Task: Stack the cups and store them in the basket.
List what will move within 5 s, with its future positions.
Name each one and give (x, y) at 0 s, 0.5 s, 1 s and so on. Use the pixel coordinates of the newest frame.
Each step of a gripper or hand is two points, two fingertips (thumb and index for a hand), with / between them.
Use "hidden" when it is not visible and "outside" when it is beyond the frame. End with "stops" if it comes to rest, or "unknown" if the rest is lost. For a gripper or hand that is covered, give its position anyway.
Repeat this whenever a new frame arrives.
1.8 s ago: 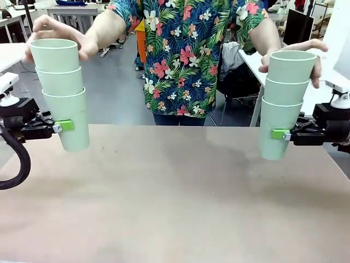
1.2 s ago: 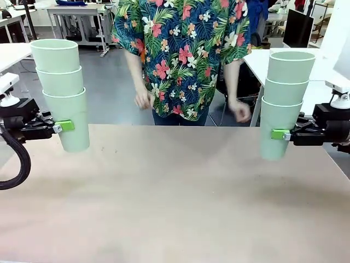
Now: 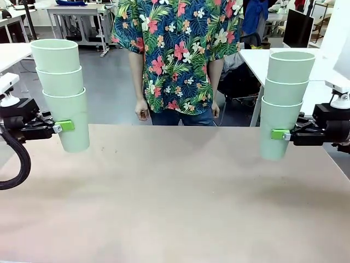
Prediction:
hand on the left: (147, 117)/(144, 120) (148, 118)/(145, 121) (147, 116)/(144, 120) (155, 118)/(152, 122) (159, 120)/(155, 124) (171, 121)/(167, 125) (192, 114)/(190, 118) (218, 104)/(216, 107) (232, 102)/(229, 105) (238, 103)/(235, 106) (236, 105)/(232, 107)
hand on the right: (213, 115)/(215, 117) (211, 113)/(213, 116) (207, 113)/(209, 116) (208, 112)/(210, 114) (208, 101)/(210, 103) outside outside outside outside outside (277, 50)/(273, 62)

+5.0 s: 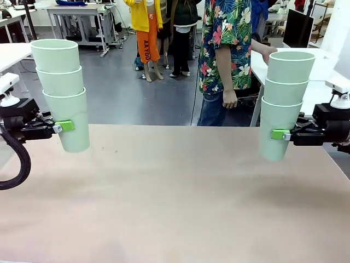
white plastic basket: (300, 64) (291, 56) (283, 50) (276, 50) (268, 56) (263, 59) (255, 66) (234, 80) (214, 93) (201, 110) (187, 128)
hand on the left: (236, 105)/(232, 107) (271, 69)/(272, 75) (289, 44)/(293, 53) (280, 42)/(283, 56) (269, 52)/(269, 65) (258, 53)/(261, 66) (240, 59)/(245, 74) (204, 68)/(207, 85) (175, 75)/(171, 93) (156, 88)/(150, 102) (137, 100)/(128, 111)
hand on the right: (277, 50)/(273, 62) (268, 43)/(270, 46) (261, 37)/(267, 35) (258, 36)/(263, 34) (262, 40)/(262, 40) (266, 40)/(265, 43) (267, 45)/(268, 45) (260, 59)/(263, 58) (255, 70)/(258, 73) (248, 86)/(253, 92) (242, 102)/(249, 110)

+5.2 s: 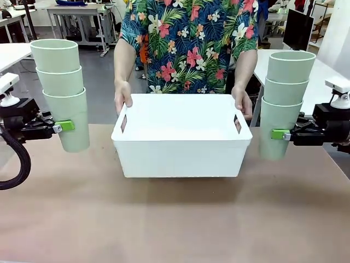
stack of green cups: (284, 102) (284, 102) (284, 102) (284, 102) (284, 102) (283, 100) (283, 96) (263, 82) (229, 69) (198, 92) (189, 115)
white plastic basket: (182, 135) (181, 137) (179, 139) (179, 140) (179, 142) (180, 140) (181, 137) (181, 137) (181, 139) stops
hand on the left: (130, 105)/(120, 114) (126, 107)/(118, 116) (123, 108)/(116, 118) (121, 109)/(115, 119) (120, 108)/(115, 119) (123, 101)/(117, 115) (126, 93)/(121, 109) (128, 90)/(122, 108) (128, 92)/(123, 110) stops
hand on the right: (239, 108)/(247, 118) (239, 110)/(247, 120) (239, 112)/(247, 122) (239, 115)/(247, 125) (239, 120)/(246, 130) (240, 124)/(247, 134) (241, 128)/(248, 138) (241, 130)/(248, 141) (242, 132)/(248, 143) stops
robot's right gripper: (263, 122)/(269, 133) (263, 122)/(269, 133) (263, 122)/(269, 133) (263, 122)/(269, 133) (263, 122)/(269, 133) (263, 122)/(269, 133) (263, 121)/(269, 132) (253, 98)/(259, 109) (220, 92)/(220, 103) (202, 110)/(200, 122) (196, 129)/(193, 142)

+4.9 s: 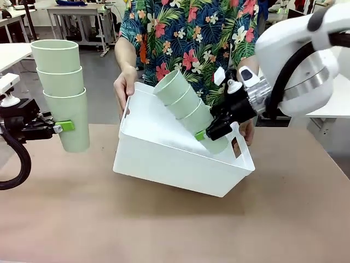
stack of green cups: (190, 111) (188, 131) (186, 145) (185, 149) (185, 150) (185, 156) (185, 161) (186, 164) (191, 162) (193, 159) (195, 156)
white plastic basket: (183, 140) (182, 140) (181, 140) (180, 141) (179, 142) (180, 142) (181, 143) (183, 143) (186, 142) (189, 140) (191, 138)
hand on the left: (130, 93)/(125, 110) (130, 93)/(124, 110) (129, 95)/(124, 111) (128, 97)/(123, 112) (127, 98)/(122, 113) (127, 99)/(122, 114) (127, 101)/(123, 116) (128, 102)/(124, 117) (128, 105)/(124, 119) (128, 108)/(124, 120) (127, 111)/(124, 121)
hand on the right: (243, 134)/(249, 144) (242, 135)/(249, 145) (241, 136)/(247, 146) (240, 137)/(246, 147) (240, 138)/(246, 147) (241, 137)/(246, 147) (241, 137)/(247, 147) (243, 136)/(249, 146) (247, 129)/(254, 139) (250, 119)/(258, 129) (253, 109)/(262, 120)
robot's right gripper: (198, 125)/(194, 138) (195, 144)/(192, 159) (192, 155)/(190, 171) (192, 156)/(189, 173) (193, 154)/(190, 171) (197, 138)/(193, 155) (220, 105)/(218, 118) (284, 88)/(292, 100) (306, 102)/(316, 114) (302, 99)/(312, 112) (303, 99)/(313, 112)

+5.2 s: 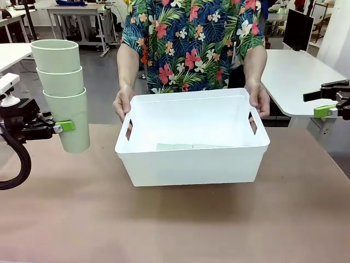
stack of green cups: (62, 93) (62, 93) (62, 93) (63, 84) (77, 53) (132, 61) (177, 72) (183, 91) (186, 103) (188, 114) (190, 126)
stack of green cups: (196, 155) (186, 157) (176, 159) (174, 161) stops
hand on the left: (127, 112)/(124, 122) (127, 116)/(124, 125) (126, 120)/(124, 129) (125, 122)/(123, 130) (123, 122)/(122, 131) (123, 122)/(122, 131) (124, 123)/(122, 132) (124, 124)/(122, 132) (126, 125)/(124, 134) stops
hand on the right: (254, 105)/(263, 116) (253, 99)/(262, 110) (252, 94)/(261, 105) (250, 96)/(260, 107) (248, 98)/(258, 108) (249, 99)/(259, 110) (250, 100)/(260, 111) (249, 101)/(259, 112) (249, 102)/(258, 113) (248, 102)/(257, 113) (246, 101)/(254, 111)
robot's left gripper: (74, 126)/(85, 111) (74, 126)/(85, 111) (74, 126)/(85, 111) (74, 118)/(84, 103) (86, 94)/(94, 77) (144, 90)/(145, 72) (170, 104)/(169, 88) (176, 118)/(174, 102) (176, 129)/(174, 114) (178, 134)/(176, 119) (181, 147)/(178, 131)

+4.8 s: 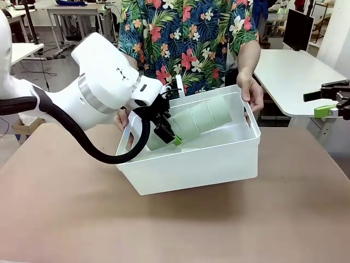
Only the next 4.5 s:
stack of green cups: (190, 123) (190, 130) (186, 136) (180, 144) (180, 146) (179, 146) (174, 141) (174, 137) (174, 135) (175, 133)
stack of green cups: (174, 161) (174, 162) (175, 164) (176, 166) (175, 166) (173, 165) (170, 159) (170, 154) (170, 152) (171, 149)
white plastic basket: (190, 140) (190, 141) (190, 143) (189, 145) (189, 144) (188, 144) (187, 140) (187, 137) (188, 135) (188, 133)
hand on the left: (125, 125)/(124, 134) (126, 126)/(125, 135) (126, 127)/(125, 136) (127, 129)/(125, 137) (126, 128)/(125, 136) (125, 126)/(123, 134) (123, 114)/(120, 124) (122, 106)/(119, 116) (123, 104)/(120, 115) (124, 102)/(121, 113)
hand on the right: (246, 100)/(255, 110) (245, 101)/(254, 111) (244, 104)/(253, 114) (243, 108)/(251, 118) (243, 107)/(251, 117) (243, 107)/(251, 117) (246, 109)/(254, 119) (248, 109)/(257, 119) (249, 107)/(257, 118) (249, 105)/(257, 116)
robot's left gripper: (180, 144)/(177, 128) (180, 149)/(177, 133) (182, 150)/(179, 133) (183, 145)/(180, 127) (171, 128)/(171, 110) (115, 92)/(124, 80) (61, 97)/(75, 83) (60, 102)/(74, 87) stops

